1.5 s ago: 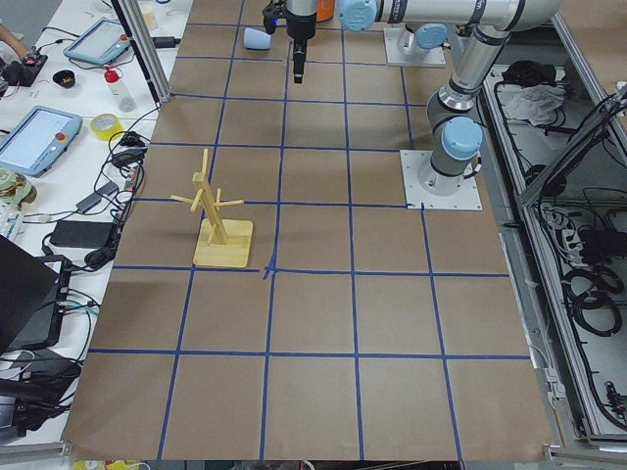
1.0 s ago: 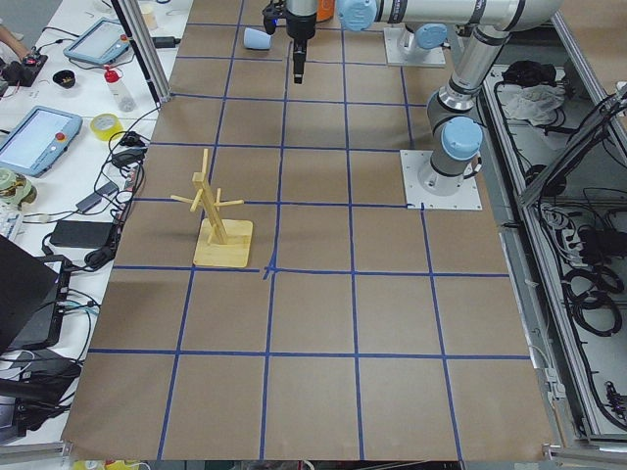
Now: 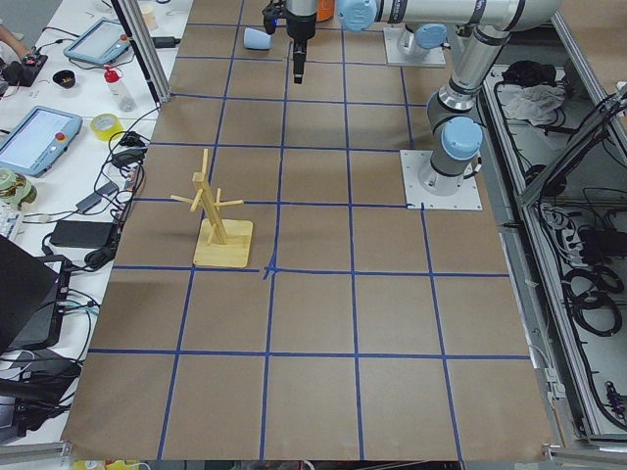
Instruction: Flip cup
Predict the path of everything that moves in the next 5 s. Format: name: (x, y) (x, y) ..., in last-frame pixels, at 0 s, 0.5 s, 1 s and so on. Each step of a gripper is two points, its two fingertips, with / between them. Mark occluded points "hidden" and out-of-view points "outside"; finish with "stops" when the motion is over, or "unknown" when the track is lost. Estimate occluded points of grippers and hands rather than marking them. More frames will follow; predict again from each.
robot's right gripper: outside outside outside outside (268, 9)/outside (263, 22)/(270, 9) (259, 34)/(266, 21) (258, 42)/(265, 28) (257, 45)/(264, 32) (256, 46)/(263, 33) (254, 41)/(257, 30)

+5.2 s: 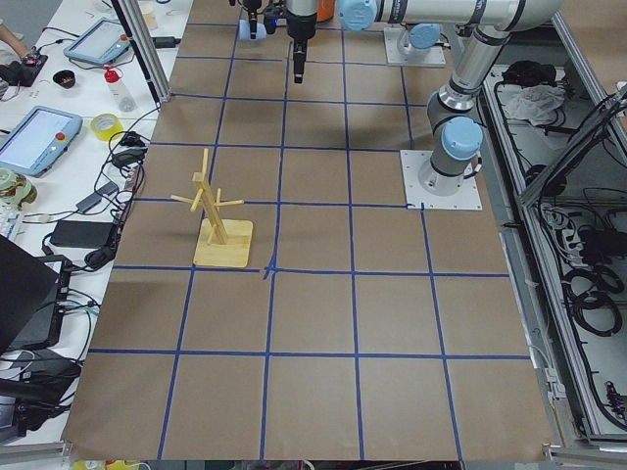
light blue cup: (252, 30) (251, 48) (252, 65) (262, 80) (272, 96) (278, 105) (281, 112) stops
robot's left gripper: (298, 84)/(299, 65) (298, 84)/(299, 65) (298, 84)/(299, 65) (298, 84)/(299, 65) (298, 84)/(299, 65) (298, 84)/(299, 65) (298, 84)/(299, 65) (299, 85)/(300, 66) (298, 85)/(300, 66) (295, 94)/(298, 72) (287, 105)/(289, 79)
robot's right gripper: (253, 39)/(252, 28) (254, 50)/(246, 40) (263, 69)/(250, 60) (274, 84)/(257, 78) (283, 98)/(264, 96) (289, 107)/(270, 106) (291, 111)/(272, 111) (291, 109)/(268, 107) (288, 97)/(265, 91) (283, 66)/(263, 56) (286, 30)/(275, 17)

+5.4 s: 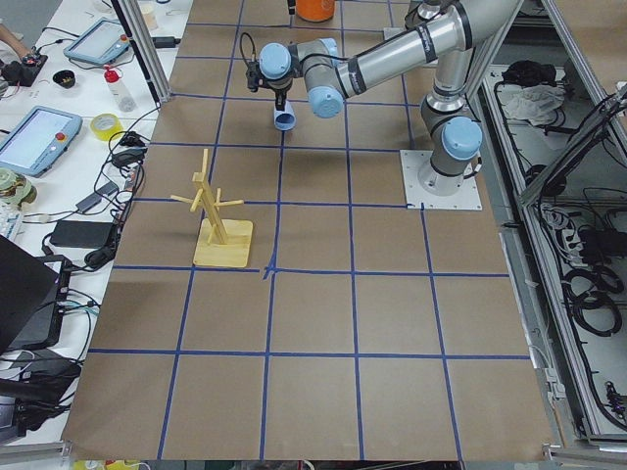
light blue cup: (284, 115) (284, 115) (284, 115) (284, 115) (284, 114) (284, 114) (281, 115) (273, 119) (264, 124) (256, 140) (246, 152)
robot's left gripper: (283, 104)/(284, 78) (279, 113)/(279, 88) (283, 121)/(278, 98) (287, 123)/(279, 102) (285, 119)/(276, 98) (283, 117)/(276, 97) (280, 109)/(277, 99) (277, 94)/(276, 93) (266, 112)/(265, 111) (256, 136)/(256, 135) (242, 145)/(243, 144)
robot's right gripper: (292, 14)/outside outside outside outside (326, 16)/(327, 1) (331, 26)/(332, 11) (337, 33)/(338, 18) (317, 24)/(319, 9) (307, 8)/outside outside outside

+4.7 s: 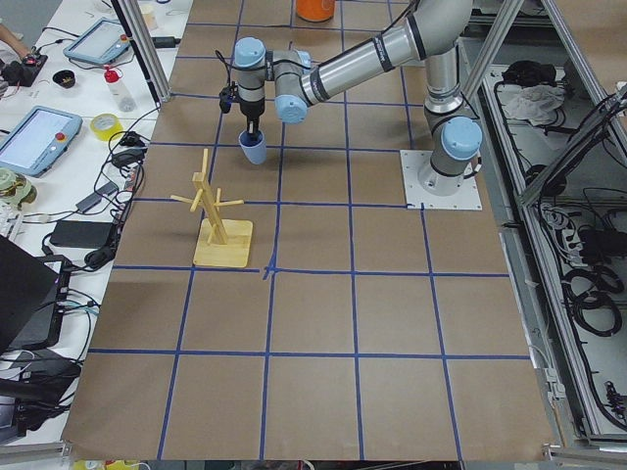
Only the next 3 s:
light blue cup: (253, 148) (243, 154) (233, 160) stops
robot's left gripper: (252, 142)/(252, 141) (237, 147)/(237, 146) (235, 151)/(236, 150) (237, 147)/(241, 134) (263, 107)/(268, 90) (289, 78)/(294, 60) (292, 74)/(297, 56)

